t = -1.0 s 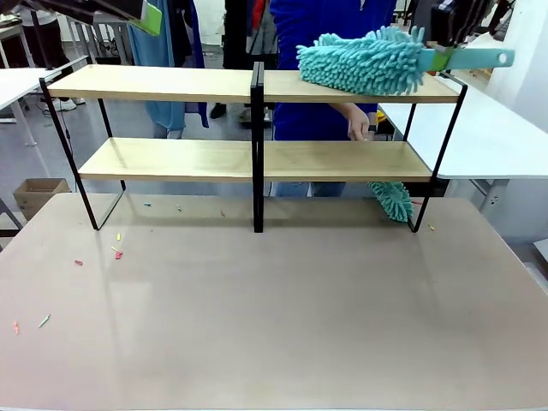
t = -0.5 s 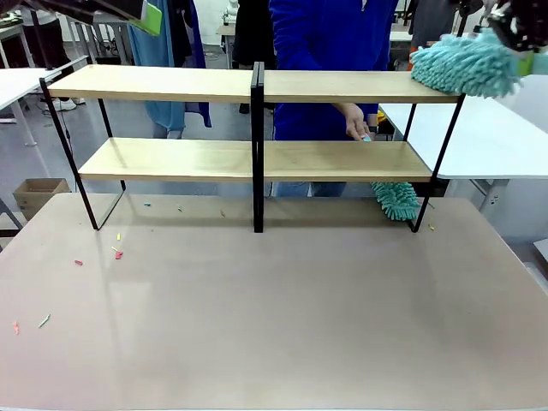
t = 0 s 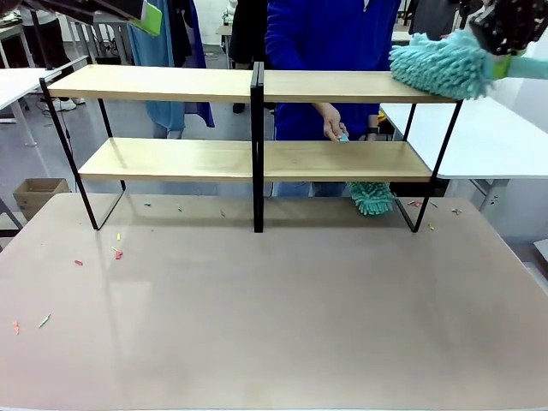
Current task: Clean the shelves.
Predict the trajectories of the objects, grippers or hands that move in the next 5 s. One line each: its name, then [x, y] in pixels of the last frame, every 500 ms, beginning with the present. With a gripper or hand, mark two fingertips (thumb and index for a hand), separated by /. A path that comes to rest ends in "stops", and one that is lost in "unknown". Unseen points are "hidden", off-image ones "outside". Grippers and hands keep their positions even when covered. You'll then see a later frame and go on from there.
turquoise microfiber duster: [469, 66] [490, 36] [510, 7] hidden hidden hidden hidden hidden [531, 10] [502, 170] [481, 232]
turquoise microfiber duster: [363, 178] [315, 177] [267, 176] hidden hidden hidden [246, 165] [222, 174] [185, 185] [127, 188] [147, 180]
small teal scrap: [147, 205] [147, 205] [147, 205] [147, 205] [147, 205] [147, 205] [147, 205] [147, 205] hidden hidden [92, 205]
small green scrap: [179, 208] [179, 208] [179, 208] [179, 208] [179, 208] [179, 208] [179, 208] [179, 208] hidden hidden [83, 208]
small orange scrap: [223, 213] [223, 213] [223, 213] [223, 213] [223, 213] [223, 213] [223, 213] [223, 213] hidden hidden [84, 210]
hand on the left: [342, 135]/[336, 142] [297, 149]/[292, 155] [253, 162]/[247, 169] [244, 188]/[240, 195] [240, 191]/[235, 198] [230, 164]/[226, 171] [221, 124]/[218, 132] [222, 126]/[216, 135] [207, 134]/[200, 142] [176, 136]/[170, 143] [189, 137]/[184, 144]
hand on the right: [366, 158]/[367, 169] [362, 163]/[363, 173] [359, 167]/[360, 177] [344, 185]/[343, 193] [344, 189]/[346, 197] [342, 177]/[342, 186] [334, 156]/[332, 166] [328, 146]/[324, 158] [332, 148]/[327, 159] stops
robot's left gripper: [156, 26]/[98, 17] [156, 26]/[98, 17] [156, 26]/[98, 17] [156, 26]/[98, 17] [156, 26]/[98, 17] [156, 26]/[98, 17] [156, 26]/[98, 17] [156, 26]/[98, 17] [179, 47]/[129, 41] [65, 111]/[64, 146] outside
robot's right gripper: [506, 74]/[498, 76] [504, 36]/[501, 35] outside outside outside outside outside outside outside outside outside

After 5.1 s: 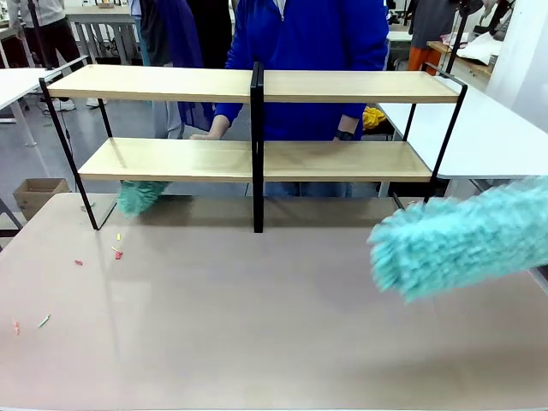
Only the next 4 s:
turquoise microfiber duster: [478, 238] [408, 277] [407, 277] [407, 281] [403, 291] [399, 300] stops
turquoise microfiber duster: [155, 178] [225, 176] hidden hidden hidden hidden hidden hidden hidden
hand on the left: [193, 137]/[189, 145] [235, 160]/[230, 167] [241, 184]/[236, 191] [238, 189]/[233, 197] [238, 189]/[234, 197] [248, 186]/[244, 193] [257, 180]/[253, 187] [260, 173]/[255, 181] [262, 172]/[257, 180]
hand on the right: [333, 148]/[330, 159] [335, 157]/[333, 168] [341, 179]/[341, 188] [341, 187]/[342, 194] [341, 185]/[341, 192] [345, 181]/[342, 188] [350, 184]/[347, 192] [354, 185]/[350, 193] [355, 185]/[351, 193]
robot's right gripper: outside [479, 262]/[483, 265] [482, 269]/[486, 272] [480, 284]/[484, 285] [482, 268]/[493, 270] [516, 215]/[542, 216] [503, 181]/outside [525, 138]/outside [514, 147]/outside

